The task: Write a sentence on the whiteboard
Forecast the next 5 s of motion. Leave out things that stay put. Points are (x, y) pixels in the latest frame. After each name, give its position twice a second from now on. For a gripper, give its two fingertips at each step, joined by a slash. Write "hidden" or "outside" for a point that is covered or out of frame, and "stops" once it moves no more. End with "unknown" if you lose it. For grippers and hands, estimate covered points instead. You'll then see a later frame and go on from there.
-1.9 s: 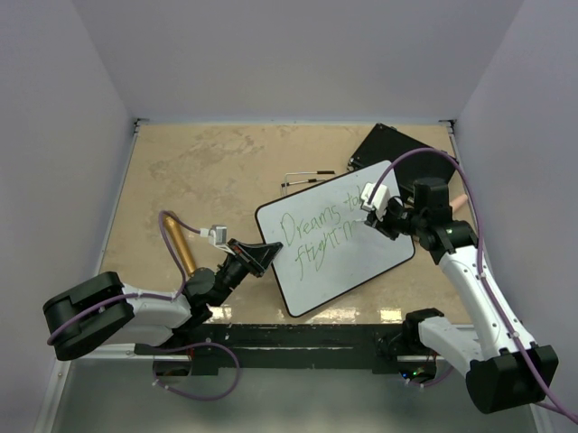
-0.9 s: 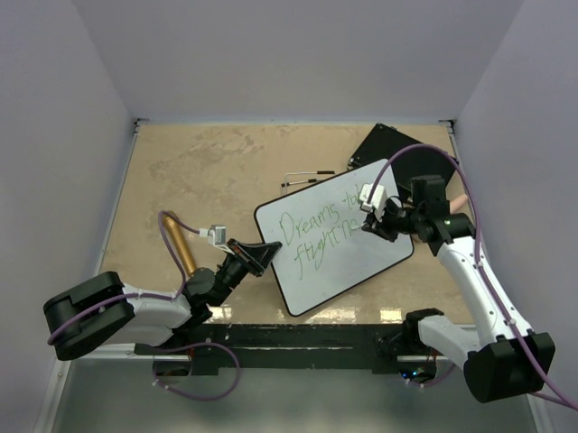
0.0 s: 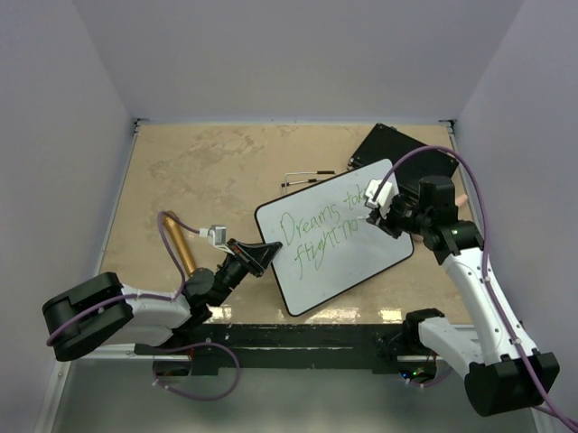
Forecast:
white marker pen: (374, 220) (374, 218) (375, 221) (375, 222) (375, 224) (377, 227) (377, 226) (379, 222) (382, 227) (384, 220) (387, 210)
robot's right gripper: (369, 218)/(370, 215) (369, 216)/(371, 213) (370, 219)/(372, 216) (370, 220)/(371, 217) (370, 220)/(371, 217) (371, 228)/(373, 225) (373, 220)/(374, 217) (374, 215)/(375, 213) (376, 225)/(378, 223) (377, 221)/(379, 219) (381, 206)/(383, 203)

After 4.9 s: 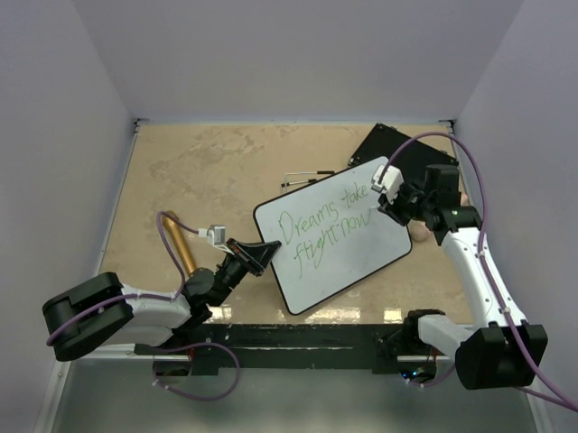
whiteboard: (333, 235) (335, 235) (332, 226) (318, 209) (304, 192) (302, 177) (311, 162) (319, 148) (315, 146) (306, 147) (300, 148)
robot's left gripper: (279, 241)/(279, 242) (279, 241)/(279, 242) (277, 227)/(278, 228) (274, 204)/(275, 204) (259, 176)/(260, 176) (259, 158)/(260, 158) (270, 129)/(271, 129) (279, 113)/(280, 114) (267, 116)/(268, 117) (251, 129)/(251, 130) (244, 131)/(245, 131)

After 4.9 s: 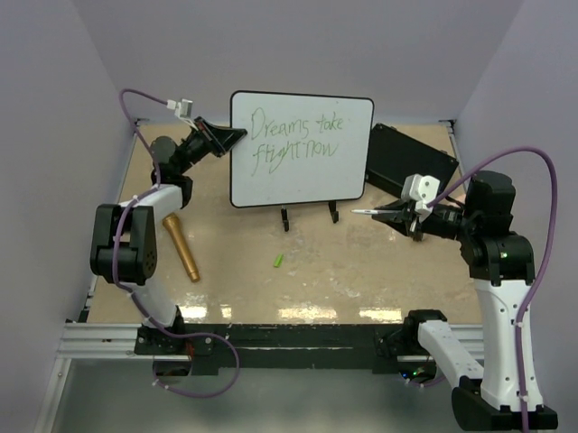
whiteboard: (299, 148) (310, 145) (320, 143) (332, 143) (326, 147) (317, 150) (315, 161) (310, 165) (305, 166) (301, 168) (299, 170)
robot's left gripper: (245, 131)/(245, 131) (262, 123)/(263, 124) (284, 115)/(285, 115) (307, 107)/(308, 107) (285, 118)/(286, 118) (270, 126)/(270, 127) (258, 147)/(258, 148) (248, 162)/(249, 162) (244, 166)/(244, 167) (236, 165)/(241, 169) (227, 160)/(240, 170)

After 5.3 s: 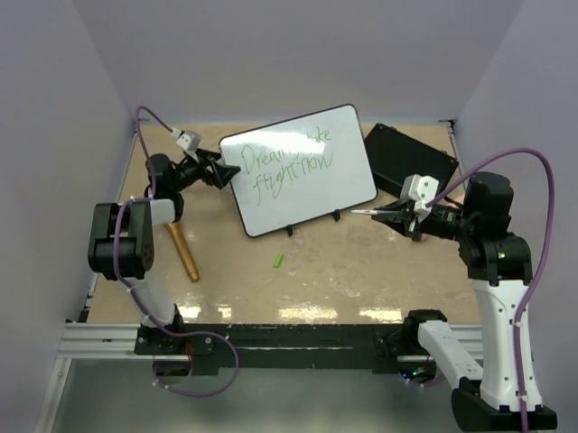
white marker pen: (377, 212) (375, 212) (366, 212) (360, 208) (360, 208) (360, 208) (358, 210) (350, 216) (331, 230) (323, 240) (321, 244)
green marker cap: (278, 261) (278, 261) (278, 261) hidden hidden hidden hidden hidden (301, 266) (300, 264) (302, 261)
robot's left gripper: (221, 155)/(239, 167) (190, 156)/(207, 160) (274, 232)/(292, 244) (268, 271)/(288, 282) (275, 255)/(283, 259) (274, 259)/(281, 263) (283, 261)/(284, 261) (300, 259)/(301, 260) (301, 265)/(302, 266) (303, 262)/(303, 263) (302, 260)/(302, 261)
robot's right gripper: (374, 213)/(375, 209) (373, 214)/(375, 210) (360, 212)/(361, 209) (357, 209)/(358, 207) (358, 210)/(359, 207) (358, 210)/(359, 207) (357, 212)/(358, 209) (349, 218)/(349, 216) (329, 232)/(330, 230) (320, 244)/(320, 242) (320, 245)/(321, 243)

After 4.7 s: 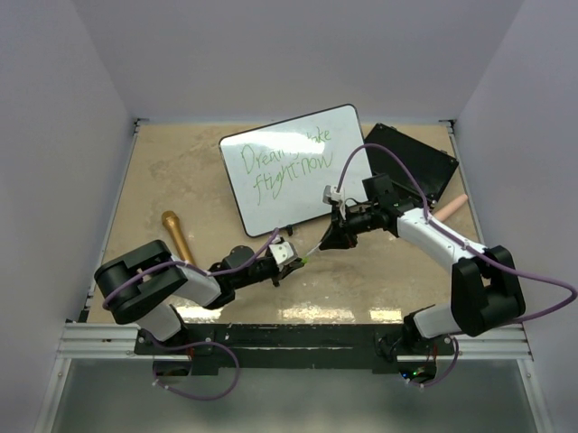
white marker pen: (321, 244) (321, 244) (321, 244) (321, 244) (322, 244) (322, 240) (323, 237) (322, 241) (327, 246) (338, 250) (351, 254)
green marker cap: (302, 261) (302, 261) (302, 261) (304, 259) (306, 257) (309, 252) (311, 248) (312, 251) (319, 258) (327, 260) (336, 260)
robot's left gripper: (302, 261)/(303, 262) (301, 261)/(302, 261) (301, 261)/(302, 262) (302, 260)/(302, 261) (307, 256)/(307, 257) (310, 251)/(310, 252) (315, 246)/(316, 247) (309, 248)/(312, 253) (281, 224)/(296, 244) (222, 201)/(254, 220) (207, 210)/(240, 226)
robot's right gripper: (320, 246)/(320, 244) (321, 245)/(321, 243) (321, 245)/(321, 243) (320, 246)/(320, 244) (319, 247)/(319, 245) (318, 245)/(319, 243) (319, 240)/(319, 238) (317, 242)/(317, 240) (323, 250)/(323, 248) (337, 239)/(337, 236) (347, 244)/(348, 237)

